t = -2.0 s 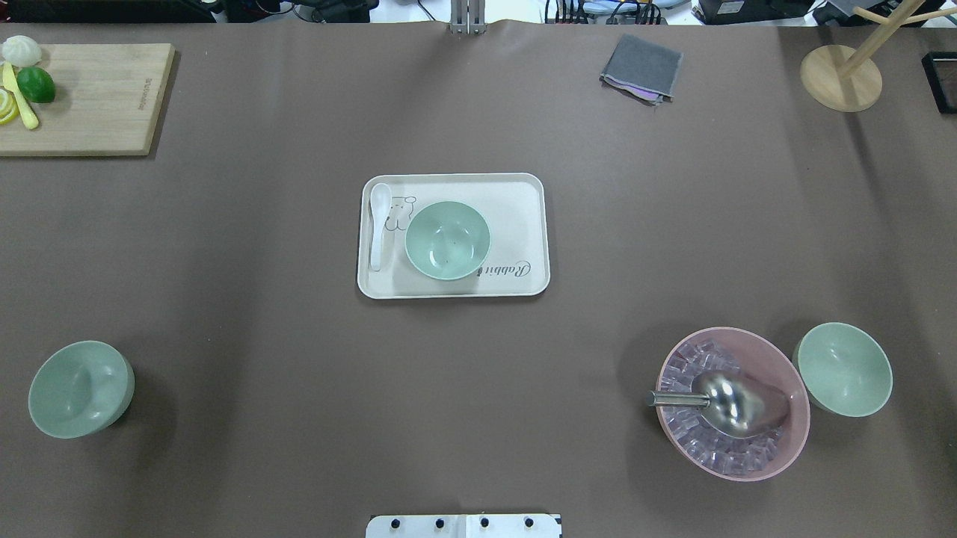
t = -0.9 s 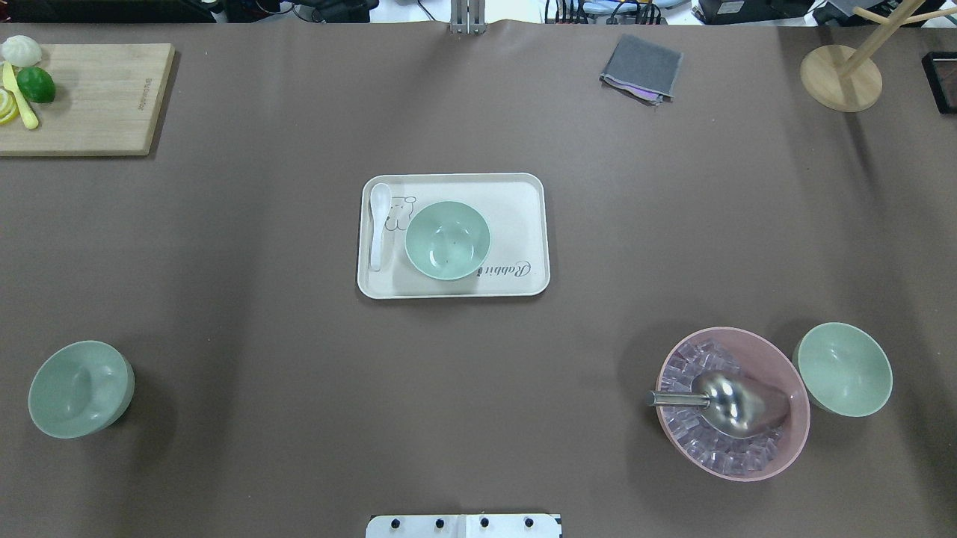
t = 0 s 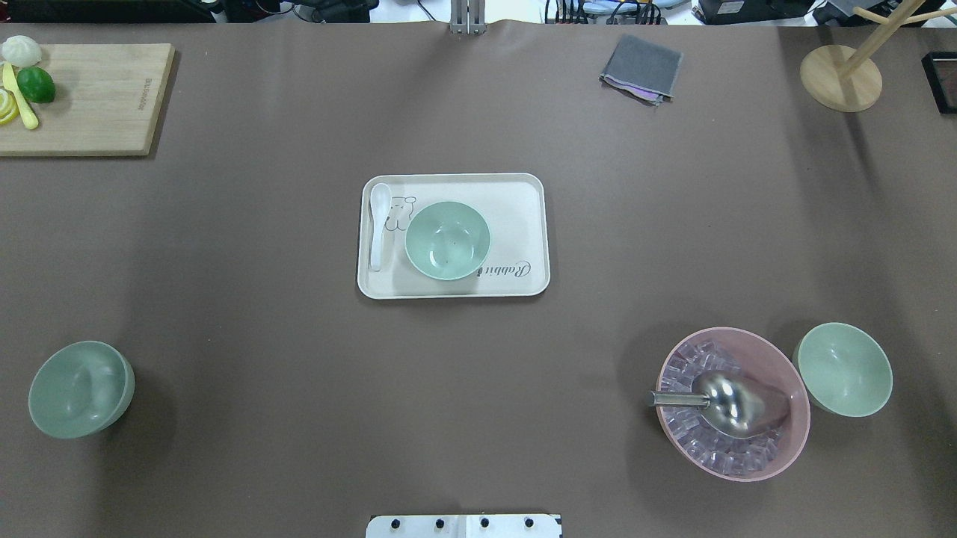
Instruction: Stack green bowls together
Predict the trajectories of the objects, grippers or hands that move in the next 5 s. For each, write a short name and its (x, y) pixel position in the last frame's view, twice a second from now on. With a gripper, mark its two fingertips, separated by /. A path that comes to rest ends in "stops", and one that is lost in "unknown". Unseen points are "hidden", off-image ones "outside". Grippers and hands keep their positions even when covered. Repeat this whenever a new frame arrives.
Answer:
green bowl: (81, 389) (81, 389) (81, 389) (81, 389) (81, 389) (81, 389) (84, 389) (94, 387) (165, 342) (266, 285) (375, 224)
robot's left gripper: outside outside outside/(6, 292) (4, 318)/(51, 328) (17, 350)/(53, 361) (26, 366)/(56, 377) (39, 371)/(55, 377) (57, 370)/(59, 371) (123, 334)/(124, 334) (242, 261)/(243, 261) (344, 206)/(346, 206)
robot's right gripper: outside (924, 234)/outside (916, 264)/outside stops

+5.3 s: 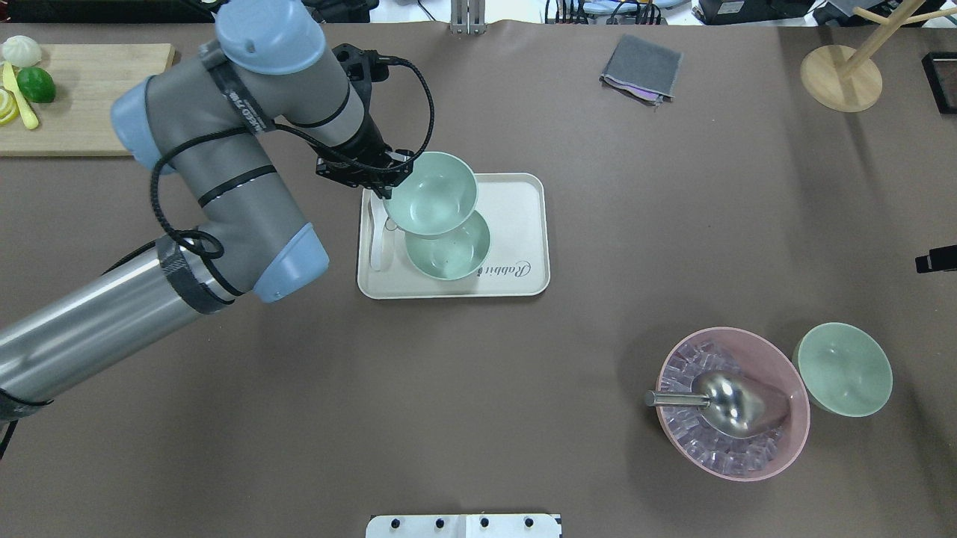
green bowl: (431, 193) (437, 203) (443, 214) (447, 226) (451, 236) stops
robot's left gripper: (384, 192)/(386, 192) (415, 201)/(417, 201) (404, 213)/(406, 213) (408, 229)/(410, 229) (410, 236)/(412, 236) stops

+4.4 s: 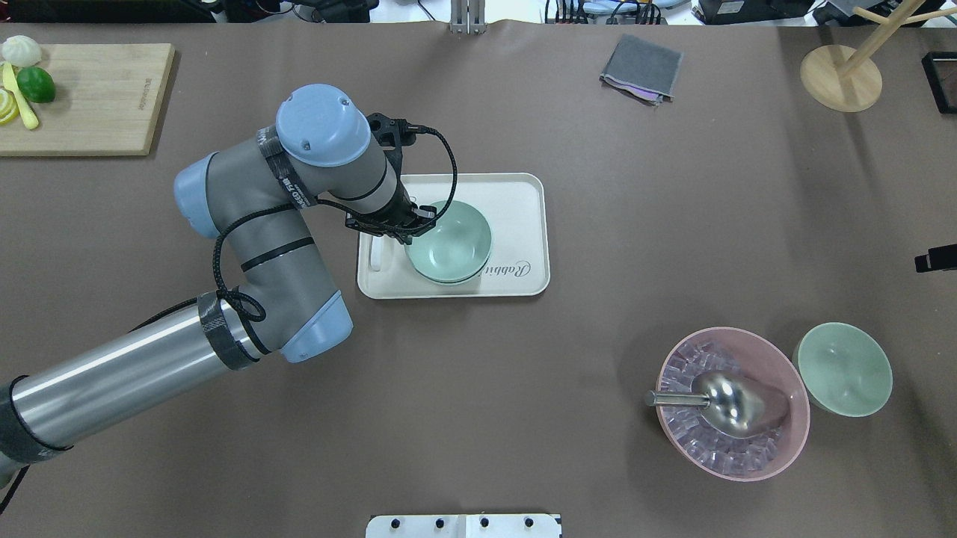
green bowl: (843, 369) (843, 369) (843, 369) (843, 369) (843, 369) (843, 369) (843, 369) (843, 369) (843, 369) (843, 369) (835, 347)
robot's left gripper: (407, 237)/(409, 237) (409, 237)/(411, 237) (397, 226)/(432, 226) (309, 197)/(365, 203) (105, 167)/(154, 188) outside/(26, 211) outside/(15, 209) outside/(12, 208) outside/(10, 211) outside/(8, 211) outside
robot's right gripper: (919, 267)/outside (919, 267)/outside (918, 267)/outside (921, 273)/outside (910, 303)/outside (883, 335)/(936, 326) (870, 354)/(921, 343) (864, 364)/(906, 353) (870, 364)/(890, 360) (875, 363)/(883, 361) (869, 356)/(872, 355)

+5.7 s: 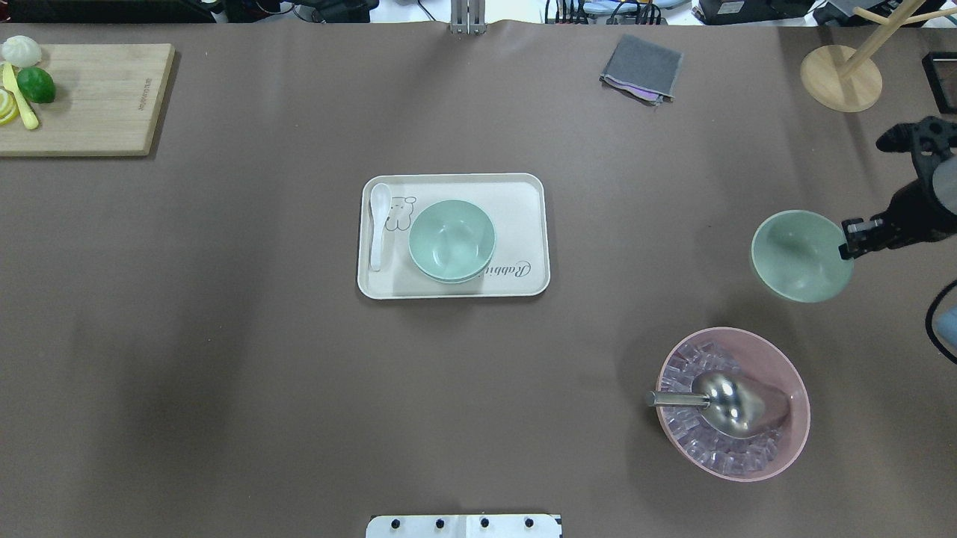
green bowl: (801, 256) (672, 169) (548, 192) (463, 199) (444, 221) (446, 230) stops
robot's right gripper: (826, 229)/(829, 228) (722, 173)/(725, 174) (601, 203)/(604, 204) (498, 211)/(501, 212) (484, 231)/(488, 232) (489, 241)/(492, 242) (494, 242)/(497, 243) (494, 243)/(497, 244) (492, 245)/(495, 246) (482, 241)/(499, 245) (496, 205)/(551, 216)

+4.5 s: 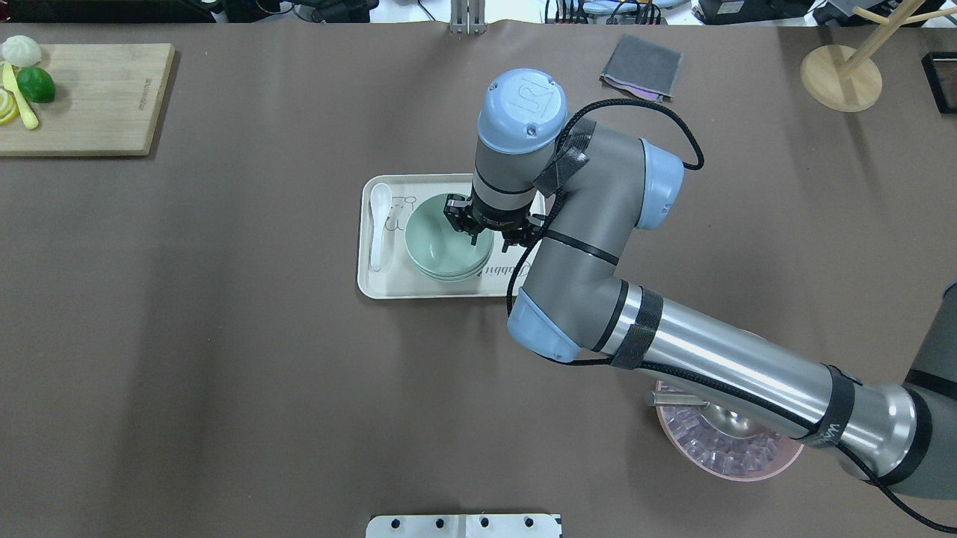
robot's right gripper: (480, 240)/(501, 245) (503, 201)/(559, 212) (627, 183)/(690, 185) (821, 195)/(884, 184) outside outside outside outside stops

